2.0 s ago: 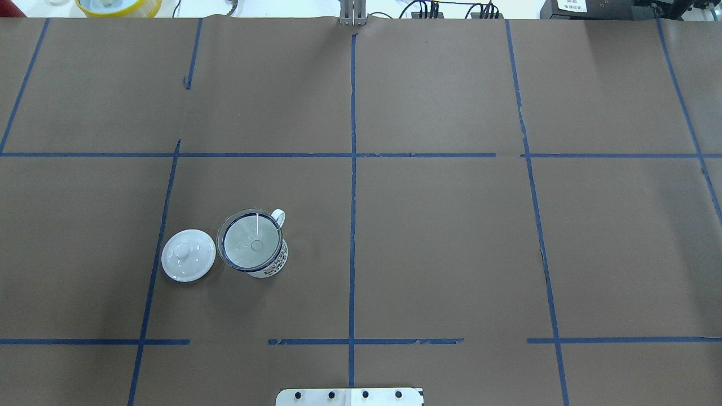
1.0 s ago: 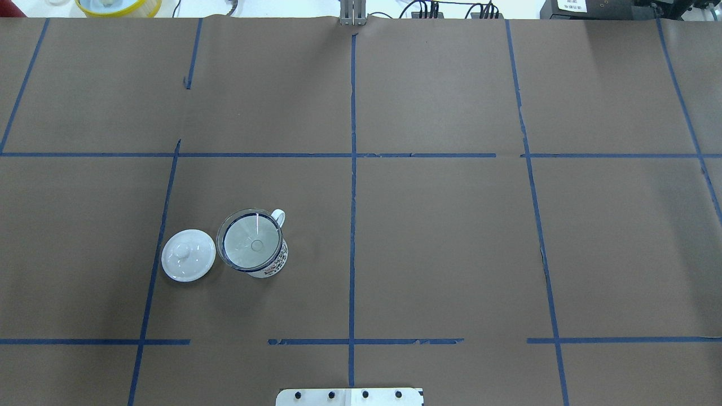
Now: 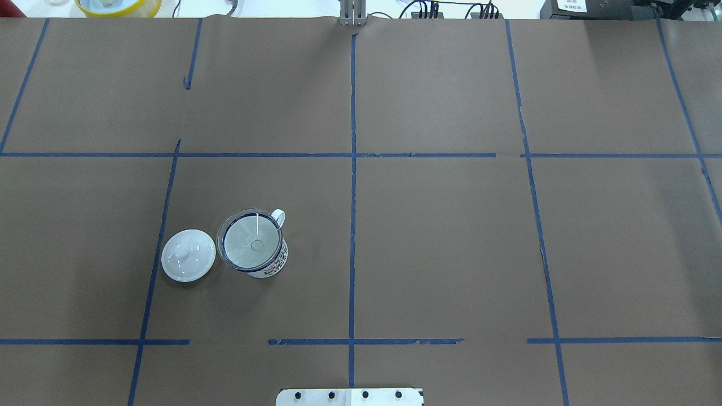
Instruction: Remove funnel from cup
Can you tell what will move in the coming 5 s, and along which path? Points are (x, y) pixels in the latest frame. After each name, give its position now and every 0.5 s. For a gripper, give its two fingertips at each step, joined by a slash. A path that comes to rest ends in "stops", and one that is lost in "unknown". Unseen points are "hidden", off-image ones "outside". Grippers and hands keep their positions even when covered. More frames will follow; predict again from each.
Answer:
clear glass funnel: (250, 240) (250, 240) (250, 240) (250, 240) (250, 240) (249, 243) (242, 220) (229, 174) (217, 128) (235, 80) (239, 76)
robot's left gripper: outside (6, 130)/(54, 116) (141, 160)/(188, 139) (230, 210)/(275, 187) (250, 239)/(291, 217) (262, 237)/(284, 226) (275, 232)/(276, 231) (263, 210)/(265, 209) (242, 104)/(243, 102) (248, 44)/(249, 43) (243, 52)/(244, 51)

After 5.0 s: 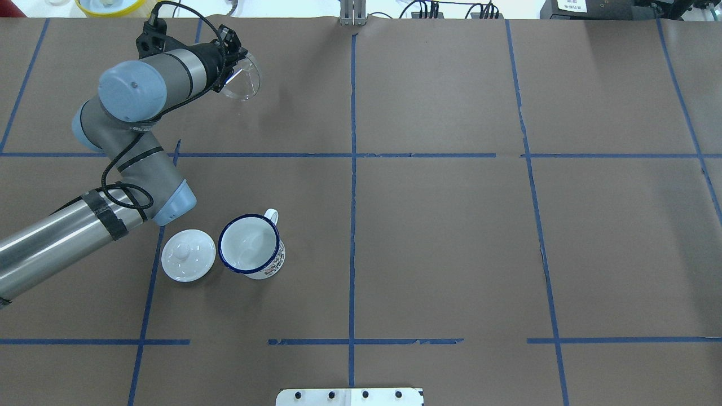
clear glass funnel: (239, 77) (248, 86) (258, 105) (258, 114) stops
robot's left gripper: (243, 53)/(244, 51) (252, 58)/(253, 56) (261, 83)/(261, 82) (260, 98)/(261, 95) (242, 117)/(253, 90) (176, 160)/(208, 131) (133, 208)/(175, 184) (150, 228)/(192, 207) (170, 257)/(208, 238) (176, 263)/(206, 248) (164, 266)/(195, 251)

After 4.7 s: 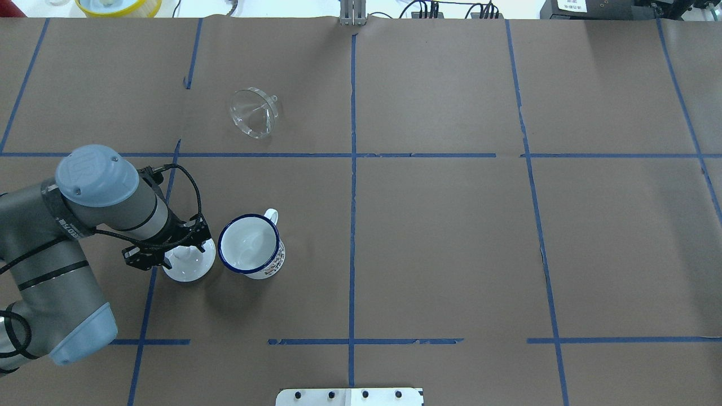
white round lid: (188, 255) (186, 256) (184, 257) (184, 257) (184, 257) (185, 255) (193, 232) (200, 209) (216, 215) (234, 228) (240, 233)
robot's left gripper: (171, 264)/(201, 249) (168, 265)/(191, 254) (171, 263)/(189, 254) (168, 259)/(189, 248) (167, 254)/(187, 245) (169, 253)/(185, 245) (161, 218)/(177, 208) (178, 198)/(195, 187) (209, 218)/(225, 208) (221, 228)/(237, 217) (228, 228)/(244, 217)

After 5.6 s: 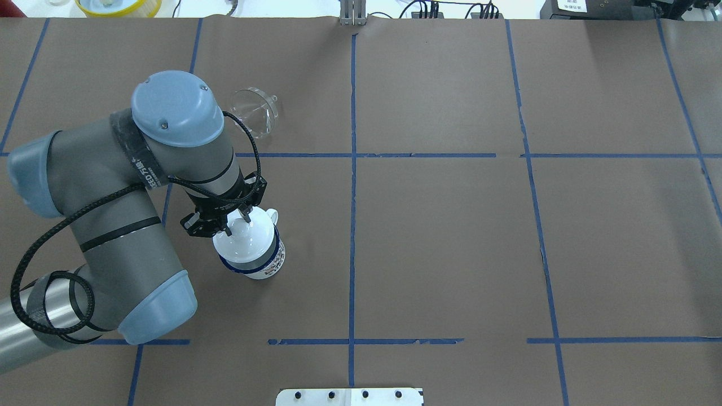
robot's left gripper: (229, 231)/(244, 220) (230, 235)/(246, 224) (227, 237)/(248, 222) (216, 241)/(256, 214) (214, 241)/(255, 215) (194, 218)/(242, 194) (115, 138)/(169, 123) outside/(44, 90) outside outside outside

